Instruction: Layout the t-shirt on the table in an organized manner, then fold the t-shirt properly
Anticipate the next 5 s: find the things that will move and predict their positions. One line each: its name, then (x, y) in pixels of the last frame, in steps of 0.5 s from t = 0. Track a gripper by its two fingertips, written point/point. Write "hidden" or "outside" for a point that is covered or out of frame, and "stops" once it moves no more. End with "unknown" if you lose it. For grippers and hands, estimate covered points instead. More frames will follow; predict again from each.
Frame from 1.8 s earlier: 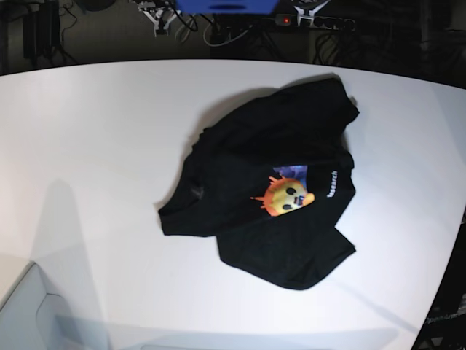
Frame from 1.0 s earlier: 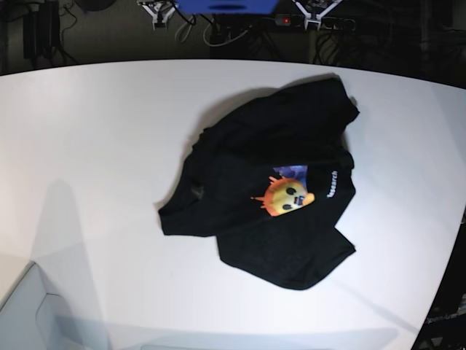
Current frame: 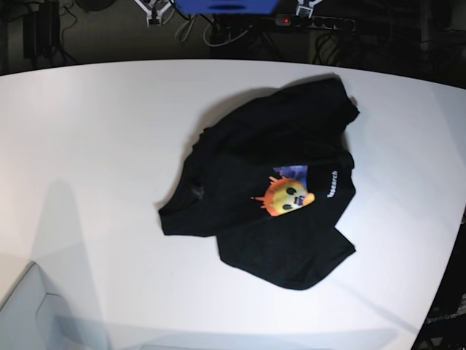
black t-shirt: (271, 184) (271, 184) (271, 184) (271, 184) (271, 184) (271, 184) (271, 184) (271, 184) (266, 184) (252, 179) (245, 176)
robot's left gripper: outside outside outside (369, 24)/(369, 24) (365, 64)/(365, 64) (359, 85)/(345, 85) (346, 106)/(333, 106) (345, 96)/(332, 97) (327, 98)/(326, 98) (222, 108)/(220, 108) (232, 123)/(199, 109)
robot's right gripper: outside outside (135, 27)/(134, 27) (126, 55)/(125, 55) (124, 83)/(123, 83) (203, 103)/(184, 108) (231, 98)/(209, 105) (229, 96)/(208, 104) (228, 96)/(206, 104) (158, 129)/(136, 132) (143, 146)/(122, 148)

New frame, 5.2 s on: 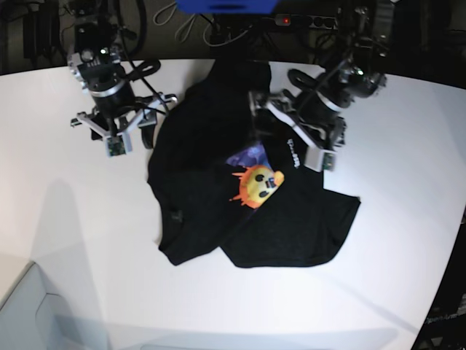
black t-shirt: (245, 176) (245, 176) (245, 176) (245, 176) (246, 175) (250, 178) (254, 201) (223, 223) (226, 199) (225, 231) (203, 294)
robot's left gripper: (284, 149)/(238, 138) (368, 180)/(334, 198) (361, 205)/(326, 219) (343, 204)/(342, 205) (349, 202)/(348, 203) (366, 207)/(365, 207) (413, 218)/(413, 218) (402, 227)/(401, 227) (374, 178)/(373, 179) (423, 276)/(422, 276) outside
robot's right gripper: (151, 146)/(130, 151) (188, 124)/(168, 133) (186, 123)/(166, 132) (186, 124)/(166, 133) (203, 110)/(183, 120) (208, 118)/(190, 127) (148, 162)/(145, 162) (90, 201)/(87, 201) (103, 173)/(101, 173) (75, 250)/(73, 250) outside

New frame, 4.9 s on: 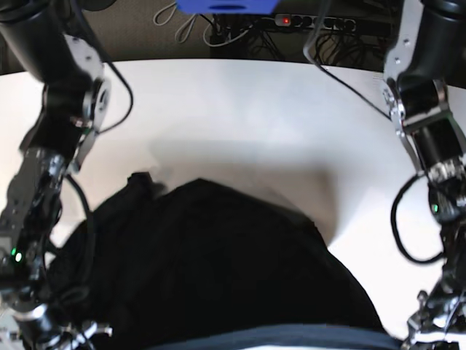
black t-shirt: (208, 281) (186, 347) (202, 306) (219, 265) (215, 243) stops
robot's left gripper: outside outside outside outside (392, 330)/(376, 346) (388, 326)/(363, 344) (372, 252)/(345, 263) (382, 198)/(357, 210) (364, 182)/(340, 194) (342, 179)/(341, 179) (347, 178)/(347, 178)
robot's right gripper: outside outside outside outside outside outside (72, 287)/(49, 286) (74, 196)/(54, 194) (88, 173)/(68, 171) (97, 154)/(77, 151) (96, 150)/(89, 149)

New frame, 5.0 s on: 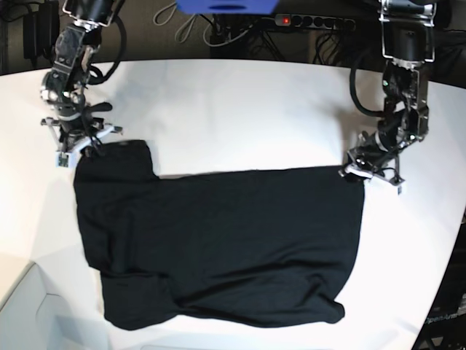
black t-shirt: (215, 241) (239, 203) (241, 186) (243, 168) stops
robot's left gripper: (347, 178)/(347, 178) (394, 162)/(394, 162) (397, 117)/(397, 117) (391, 105)/(391, 106) (413, 115)/(406, 125) (407, 117)/(401, 127) (408, 128)/(403, 139) (408, 126)/(402, 136) (408, 127)/(402, 137) (408, 131)/(402, 141) (406, 133)/(400, 143)
robot's right gripper: (96, 150)/(89, 149) (85, 113)/(82, 113) (99, 81)/(97, 82) (106, 74)/(87, 76) (111, 156)/(91, 159) (122, 200)/(103, 203) (129, 187)/(111, 190) (124, 192)/(123, 192) (112, 204)/(111, 204) (128, 184)/(104, 188) (128, 190)/(109, 193)

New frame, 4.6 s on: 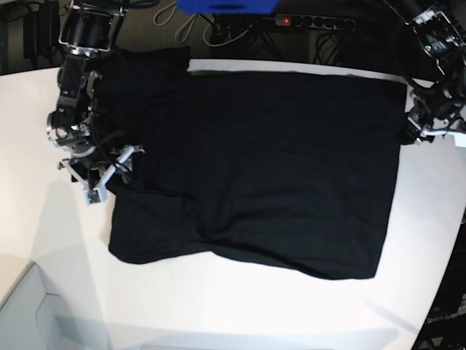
black t-shirt: (244, 165) (243, 167) (243, 169) (242, 171) (241, 176) (241, 178) stops
robot's left gripper: (407, 132)/(402, 143) (406, 134)/(400, 144) (406, 133)/(400, 144) (406, 132)/(400, 143) (406, 129)/(400, 139) (403, 138)/(399, 148) (402, 186)/(399, 196) (366, 181)/(360, 192) (363, 168)/(363, 168) (368, 166)/(368, 166) (368, 163)/(368, 163)
robot's right gripper: (130, 180)/(106, 184) (127, 193)/(112, 195) (118, 207)/(117, 207) (140, 308)/(139, 308) outside (134, 331)/(115, 327) (85, 256)/(83, 255) (95, 202)/(93, 202) (106, 196)/(105, 196) (97, 189)/(96, 189) (68, 181)/(67, 180)

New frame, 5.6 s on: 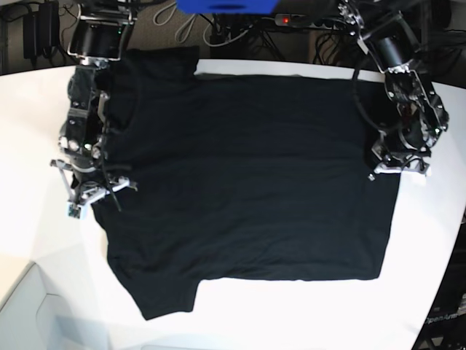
robot's left gripper: (371, 161)/(371, 161) (381, 169)/(381, 169) (381, 155)/(381, 155) (389, 155)/(389, 155) (388, 129)/(388, 129) (393, 154)/(393, 154) (397, 162)/(397, 162) (414, 128)/(414, 128) (461, 102)/(438, 112) (435, 104)/(410, 113) (419, 108)/(395, 116)
robot's right gripper: (99, 201)/(97, 200) (100, 171)/(99, 170) (120, 159)/(118, 159) (116, 175)/(115, 175) (125, 178)/(124, 178) (122, 181)/(121, 181) (104, 195)/(103, 195) (127, 134)/(126, 134) (136, 83)/(110, 85) (139, 71)/(112, 73) (139, 68)/(112, 70)

